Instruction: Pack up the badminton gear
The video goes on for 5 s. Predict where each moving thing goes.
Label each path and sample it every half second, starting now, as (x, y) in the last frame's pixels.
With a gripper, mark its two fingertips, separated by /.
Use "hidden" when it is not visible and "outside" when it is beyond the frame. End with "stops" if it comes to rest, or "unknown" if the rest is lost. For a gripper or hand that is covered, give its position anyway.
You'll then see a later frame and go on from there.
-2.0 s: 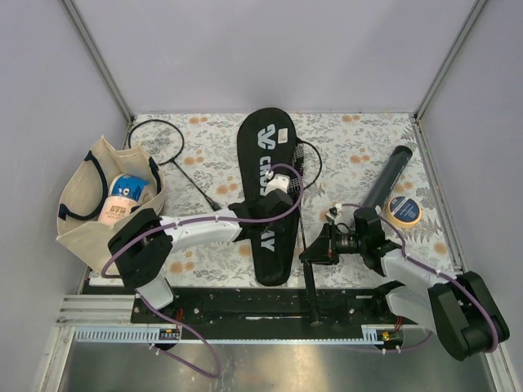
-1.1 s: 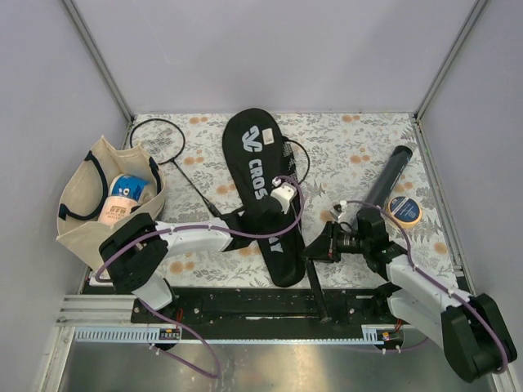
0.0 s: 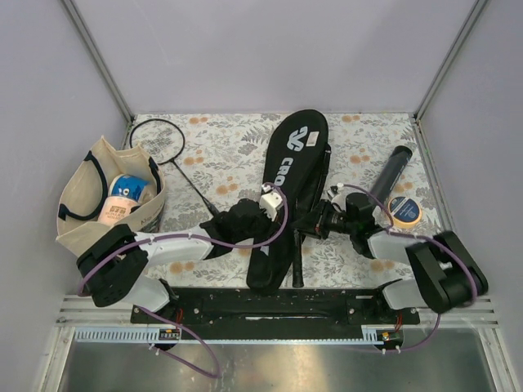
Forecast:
black Crossway racket cover: (288, 194) (277, 194) (279, 191) (303, 190) (288, 190) (278, 194) stops
black badminton racket: (297, 204) (286, 199) hidden hidden hidden hidden hidden hidden hidden hidden hidden
black badminton racket: (183, 173) (183, 173) (183, 173) (183, 173) (183, 173) (182, 172) (182, 172) (182, 172) (192, 171) (206, 174) (211, 180)
robot's left gripper: (282, 226)/(282, 226) (282, 223)/(282, 223) (283, 221)/(283, 221) (284, 220)/(284, 220) (277, 218)/(277, 218) (268, 215)/(282, 216) (229, 205)/(245, 201) (211, 222)/(224, 217) (218, 224)/(224, 221) (227, 232)/(233, 230) (225, 240)/(230, 238)
robot's right gripper: (292, 225)/(293, 228) (284, 217)/(285, 220) (274, 216)/(276, 219) (274, 216)/(276, 218) (270, 213)/(274, 216) (278, 206)/(287, 212) (294, 203)/(305, 208) (296, 205)/(307, 209) (291, 207)/(303, 211) (251, 198)/(264, 206) (222, 208)/(232, 215)

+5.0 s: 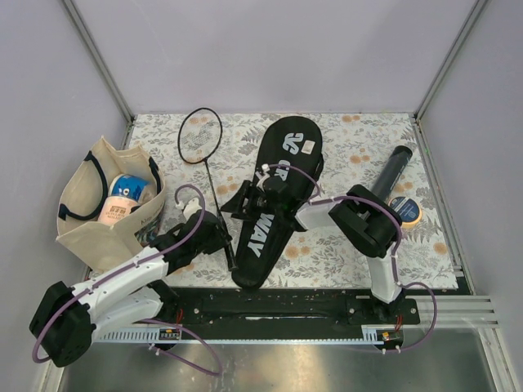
black Crossway racket cover: (277, 195) (277, 195) (277, 195) (277, 195) (277, 195) (277, 195) (277, 195) (273, 195) (268, 194) stops
black badminton racket: (211, 180) (214, 181) (225, 180) (245, 178) (281, 172) (324, 170) (331, 179) (329, 186) (327, 193) (324, 202) (320, 199)
robot's left gripper: (225, 240)/(230, 238) (227, 244)/(232, 241) (228, 245)/(233, 243) (218, 232)/(237, 230) (228, 224)/(244, 228) (265, 225)/(280, 234) (277, 223)/(291, 232) (287, 222)/(287, 223) (271, 215)/(271, 215) (267, 212)/(267, 212) (255, 211)/(270, 214)
robot's right gripper: (221, 208)/(232, 215) (214, 214)/(222, 219) (217, 218)/(220, 219) (227, 215)/(230, 217) (277, 206)/(279, 208) (311, 211)/(314, 213) (322, 220)/(325, 221) (324, 221)/(327, 222) (323, 225)/(326, 226) (321, 237)/(325, 239) (312, 238)/(315, 239)

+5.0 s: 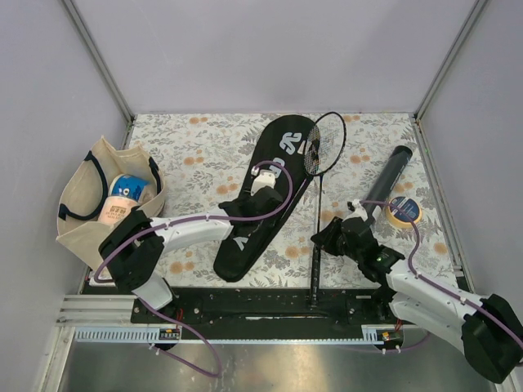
black Crossway racket cover: (266, 194) (266, 194) (266, 194) (262, 192) (257, 196) (258, 196) (258, 196) (258, 196) (258, 196) (258, 196) (251, 193)
black badminton racket: (320, 198) (317, 201) (318, 203) (317, 201) (315, 199) (329, 200) (336, 197) (337, 198) (338, 199) (337, 200) (318, 196)
robot's left gripper: (256, 211)/(270, 214) (256, 220)/(269, 226) (263, 222)/(275, 228) (266, 223)/(266, 223) (258, 223)/(258, 223) (263, 219)/(263, 219) (257, 211)/(257, 211) (235, 209)/(239, 208) (218, 210)/(230, 208) (214, 217)/(227, 215) (239, 220)/(254, 224)
robot's right gripper: (312, 237)/(316, 239) (311, 233)/(315, 235) (316, 235)/(319, 237) (317, 233)/(320, 234) (318, 229)/(322, 231) (332, 229)/(335, 230) (339, 226)/(343, 228) (342, 225)/(346, 227) (346, 225)/(350, 227) (336, 227)/(340, 229) (313, 224)/(316, 225)

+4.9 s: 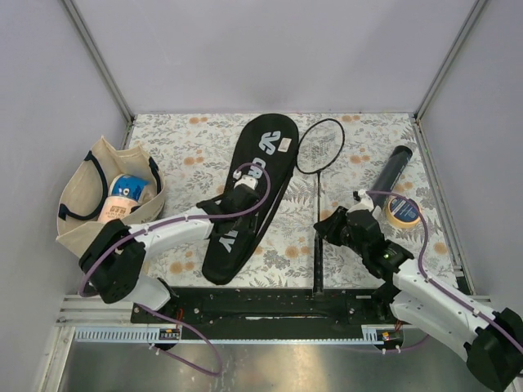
black Crossway racket cover: (253, 193) (244, 192) (244, 192) (244, 191) (246, 189) (247, 189) (247, 189) (244, 187) (241, 185) stops
black badminton racket: (319, 197) (312, 190) (314, 194) (315, 206) (315, 228) (325, 234) (319, 237) (310, 234) (304, 229) stops
robot's left gripper: (236, 221)/(252, 224) (245, 217)/(258, 222) (252, 223)/(252, 223) (252, 216)/(252, 216) (254, 212)/(254, 212) (253, 210)/(253, 210) (254, 209)/(254, 209) (259, 205)/(259, 205) (252, 208)/(264, 212) (241, 214)/(254, 219) (237, 210)/(249, 215)
robot's right gripper: (315, 225)/(318, 226) (311, 216)/(314, 218) (313, 216)/(317, 217) (323, 229)/(326, 230) (321, 253)/(323, 255) (336, 255)/(339, 256) (333, 258)/(336, 260) (318, 255)/(319, 256) (312, 244)/(313, 246) stops

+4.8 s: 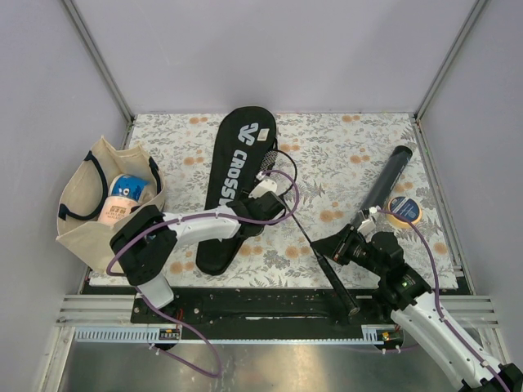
black Crossway racket cover: (237, 185) (237, 185) (237, 185) (242, 188) (250, 194) (253, 199) (253, 200) (251, 200) (249, 201) (253, 206) (252, 207)
black badminton racket: (301, 227) (301, 227) (300, 226) (297, 223) (290, 219) (271, 205) hidden hidden hidden hidden hidden
robot's left gripper: (238, 210)/(250, 215) (236, 211)/(246, 216) (236, 212)/(239, 213) (249, 210)/(249, 210) (257, 217)/(257, 217) (263, 222)/(263, 222) (265, 224)/(265, 224) (263, 224)/(263, 224) (259, 225)/(259, 225) (267, 227)/(267, 227) (263, 229)/(263, 229)
robot's right gripper: (311, 243)/(313, 245) (311, 243)/(312, 245) (311, 243)/(312, 245) (308, 240)/(309, 242) (300, 239)/(301, 241) (277, 224)/(279, 225) (264, 220)/(266, 221) (257, 221)/(259, 222) (254, 220)/(256, 222) (263, 218)/(277, 224) (277, 229)/(294, 231)

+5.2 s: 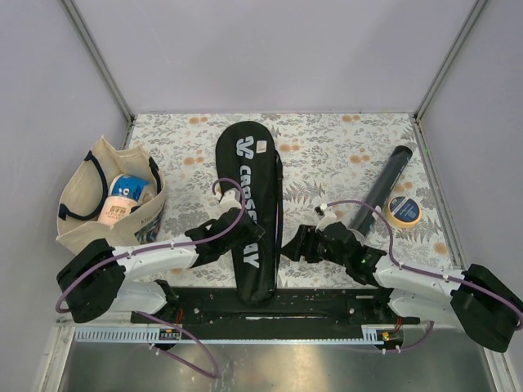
robot's left gripper: (263, 230)/(263, 230) (265, 230)/(265, 230) (264, 230)/(264, 230) (262, 230)/(263, 230) (250, 224)/(261, 221) (246, 233)/(254, 231) (245, 233)/(254, 231) (245, 233)/(255, 231) (243, 233)/(255, 230) (242, 228)/(255, 228) (236, 222)/(250, 223)
robot's right gripper: (280, 250)/(295, 250) (264, 265)/(279, 262) (261, 268)/(265, 268) (259, 267)/(264, 267) (272, 255)/(281, 255) (275, 258)/(283, 258) (272, 228)/(283, 230) (285, 228)/(286, 228) (284, 223)/(294, 225) (268, 201)/(281, 205) (265, 205)/(272, 207)

